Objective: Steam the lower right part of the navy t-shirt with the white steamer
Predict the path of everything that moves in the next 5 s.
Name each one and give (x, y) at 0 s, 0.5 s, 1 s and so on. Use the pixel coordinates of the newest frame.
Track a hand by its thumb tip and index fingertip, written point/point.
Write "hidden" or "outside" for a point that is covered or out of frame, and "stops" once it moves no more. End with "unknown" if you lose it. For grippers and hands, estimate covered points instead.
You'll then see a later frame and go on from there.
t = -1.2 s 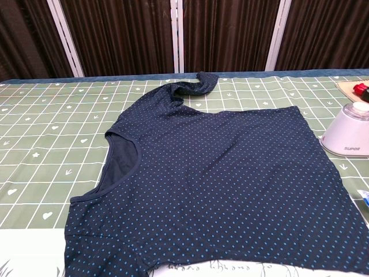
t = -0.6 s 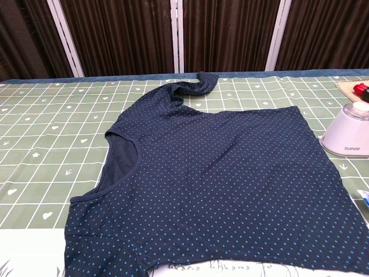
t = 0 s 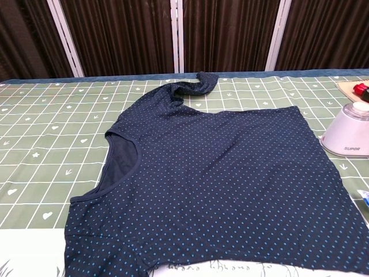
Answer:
white handheld steamer: (359, 130) (359, 130) (359, 130) (358, 125) (356, 119) (311, 99) (232, 134) (225, 178) (250, 178) (285, 170) (274, 186)
right robot hand: outside outside outside outside outside (334, 92)/(317, 73) (251, 123)/(231, 106) (244, 165)/(220, 150) (270, 168)/(246, 153) (305, 161)/(281, 144) (298, 177)/(271, 158)

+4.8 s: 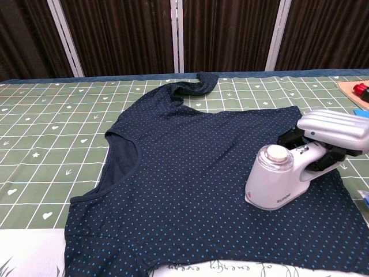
white handheld steamer: (287, 175) (255, 202) (265, 197) (294, 177) (282, 194) (268, 206) (297, 178) (322, 143) (348, 110) (353, 122) (353, 122)
right robot hand: (308, 167)/(283, 148) (284, 191)/(254, 172) (293, 185)/(262, 166) (319, 169)/(291, 150) (308, 185)/(277, 164) (297, 194)/(264, 176) (321, 169)/(293, 151) (343, 137)/(321, 119) (366, 106)/(353, 88) (368, 103)/(342, 78) outside

